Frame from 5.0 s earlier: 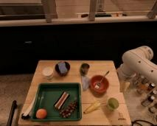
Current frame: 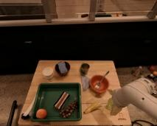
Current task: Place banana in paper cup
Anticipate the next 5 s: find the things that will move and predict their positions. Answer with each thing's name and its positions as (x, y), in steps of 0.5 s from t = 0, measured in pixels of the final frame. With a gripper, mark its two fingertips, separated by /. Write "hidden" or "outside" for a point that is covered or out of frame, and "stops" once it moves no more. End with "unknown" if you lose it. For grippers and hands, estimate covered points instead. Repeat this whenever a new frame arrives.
robot's right gripper: (113, 113)/(109, 92) (110, 114)/(107, 93) (108, 114)/(106, 93) (107, 114)/(105, 94) (105, 115)/(103, 94) (104, 115)/(102, 96) (101, 115)/(100, 96) (100, 116)/(97, 97) (97, 117)/(93, 98) (95, 115)/(92, 101) (94, 109)/(93, 106)

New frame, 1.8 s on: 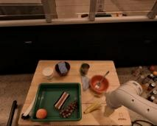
yellow banana: (93, 107) (93, 107) (93, 107) (93, 107) (93, 107) (93, 107) (92, 107) (92, 107) (93, 106) (93, 104) (91, 102)
robot's right gripper: (106, 114)/(104, 94) (104, 115)/(103, 95) (102, 115)/(101, 96) (101, 116)/(98, 96) (98, 117)/(94, 98) (96, 117)/(91, 99) (94, 112)/(92, 104) (94, 107)/(94, 106) (95, 106)/(95, 105) (95, 104)/(95, 102) (93, 100)/(93, 99)

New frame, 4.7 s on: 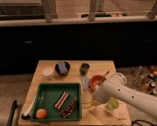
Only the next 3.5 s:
yellow banana: (93, 104) (90, 101) (87, 98) (84, 95) (81, 92) (78, 89) (75, 86) (72, 84)
robot's right gripper: (95, 102)/(94, 101) (92, 98)/(91, 97) (88, 94)/(88, 93) (86, 90)/(85, 89) (82, 87)/(81, 85) (79, 85)/(78, 84) (74, 84)/(73, 83) (73, 83)/(72, 82)

